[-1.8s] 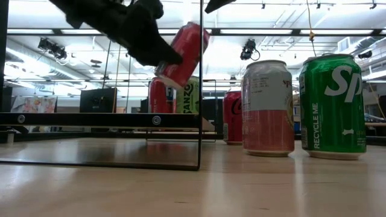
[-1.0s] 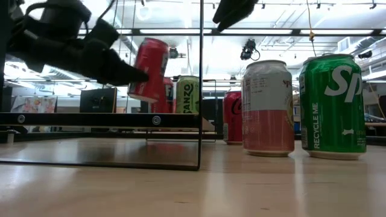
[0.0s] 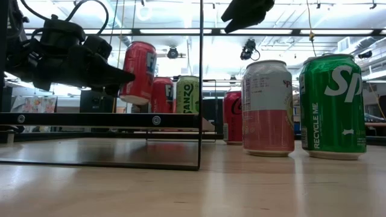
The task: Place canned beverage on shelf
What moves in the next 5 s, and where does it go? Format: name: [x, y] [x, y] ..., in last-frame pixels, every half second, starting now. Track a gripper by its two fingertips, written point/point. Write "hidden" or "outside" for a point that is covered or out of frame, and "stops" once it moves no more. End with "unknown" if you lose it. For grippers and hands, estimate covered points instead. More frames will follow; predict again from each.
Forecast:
red Fanta can: [138, 73] [143, 83] [150, 92] [151, 96] stops
robot's left gripper: [144, 84]/[135, 77] [148, 89]/[143, 84] [151, 102]/[148, 99] [152, 109]/[151, 106] [150, 111]/[149, 109] [150, 109]/[149, 110] [143, 99]/[141, 99] [138, 97]/[136, 96] [134, 95]/[132, 93] [132, 91]/[129, 89] [126, 82]/[124, 73]
robot's right gripper: [222, 20]/[225, 32] [220, 17]/[223, 29] [218, 17]/[222, 29] [218, 16]/[221, 30] [219, 16]/[221, 30] [219, 16]/[222, 30] [221, 19]/[224, 33] [229, 57]/[235, 62] [228, 66]/[235, 71] [224, 90]/[229, 90] [227, 92]/[232, 94]

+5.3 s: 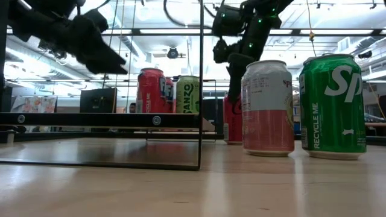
red Coca-Cola can: [238, 118] [239, 118] [230, 87] [207, 75] [196, 78] [190, 84] [188, 88] [188, 91] [188, 95] stops
robot's left gripper: [127, 73]/[125, 63] [129, 57]/[123, 43] [127, 61]/[123, 50] [127, 61]/[124, 51] [127, 62]/[125, 51] [127, 62]/[124, 52] [126, 64]/[123, 54] [126, 64]/[123, 54] [125, 66]/[122, 56] [125, 66]/[122, 56] [123, 69]/[120, 60]
robot's right gripper: [228, 102]/[233, 103] [232, 109]/[236, 110] [224, 75]/[228, 80] [202, 57]/[207, 67] [183, 70]/[188, 76] [184, 73]/[187, 76] [184, 73]/[187, 76] [184, 79]/[186, 81] [181, 75]/[183, 77] [191, 50]/[192, 53] [216, 52]/[211, 56]

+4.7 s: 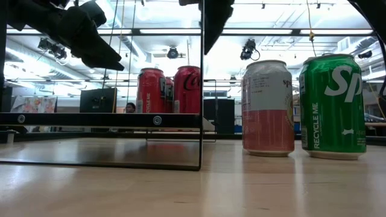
blue and silver Red Bull can: hidden hidden hidden [253, 112] [240, 85] [223, 52] [202, 36] [195, 31] [194, 32] [191, 37] [185, 42]
robot's left gripper: [124, 68]/[120, 59] [123, 69]/[119, 60] [123, 69]/[120, 58] [125, 61]/[117, 51] [125, 40]/[106, 18] [162, 38]/[156, 20] [187, 45]/[191, 31] [189, 47]/[195, 38] [189, 46]/[194, 40] [188, 48]/[192, 42] [180, 60]/[183, 54]
robot's right gripper: [205, 48]/[204, 54] [227, 54]/[221, 59] [247, 74]/[238, 76] [254, 95]/[246, 95] [246, 76]/[241, 78] [223, 33]/[222, 41] [201, 11]/[202, 26] [195, 5]/[197, 21] outside/[197, 18] outside outside/[228, 10]

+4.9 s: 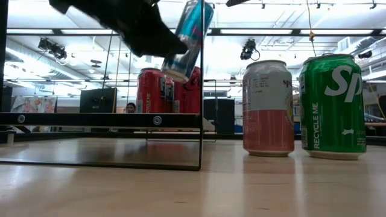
blue and silver Red Bull can: [188, 41] [176, 48] [161, 52] [145, 56] [129, 60] [130, 78] [133, 83] [137, 86] stops
robot's left gripper: [183, 55]/[186, 49] [174, 66]/[176, 62] [153, 59]/[152, 52] [138, 67]/[136, 61] [131, 75]/[129, 71] [131, 90]/[130, 87] [134, 98]/[134, 95] [138, 102]/[138, 100] [138, 107]/[139, 106] [137, 100]/[137, 101] [120, 87]/[121, 87]
robot's right gripper: outside/[227, 5] [223, 6]/[226, 24] [224, 4]/[228, 21] [225, 0]/[230, 17] outside/[229, 13] stops

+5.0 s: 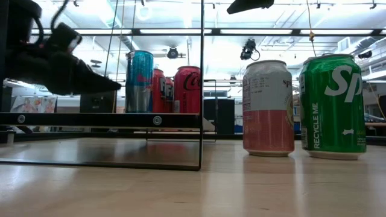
white and pink Spindrift can: [268, 108] [268, 108] [268, 108] [268, 108] [268, 108] [268, 108] [267, 109] [264, 110] [246, 77] [207, 57] [189, 66]
robot's left gripper: [120, 87]/[121, 87] [113, 64]/[115, 65] [105, 48]/[107, 46] [120, 31]/[117, 27] [137, 28]/[134, 15] [145, 22]/[141, 12] [143, 25]/[139, 17] [142, 28]/[137, 20] [140, 26]/[134, 18] [132, 9]/outside [130, 4]/outside
robot's right gripper: outside/[228, 13] outside/[228, 13] outside/[229, 14] [230, 8]/[233, 28] [238, 27]/[240, 44] [254, 53]/[244, 60] [266, 73]/[251, 81] [260, 101]/[250, 104] [253, 71]/[245, 79] [200, 36]/[199, 49] [179, 57]/[181, 64]

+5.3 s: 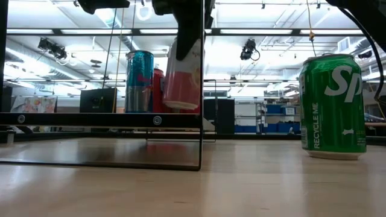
white and pink Spindrift can: [183, 72] [182, 85] [183, 89] stops
green Sprite can: [332, 107] [332, 107] [332, 107] [332, 107] [332, 107] [332, 107] [337, 107] [341, 108] [301, 90] [251, 68] [204, 53]
robot's right gripper: [178, 59]/[181, 67] [175, 73]/[178, 78] [179, 64]/[181, 67] [200, 4]/[201, 20] outside/[242, 20] [298, 52]/[295, 59] [308, 72]/[318, 81] [337, 105]/[343, 113] [328, 96]/[329, 107] [267, 51]/[270, 69] [203, 43]/[207, 61]

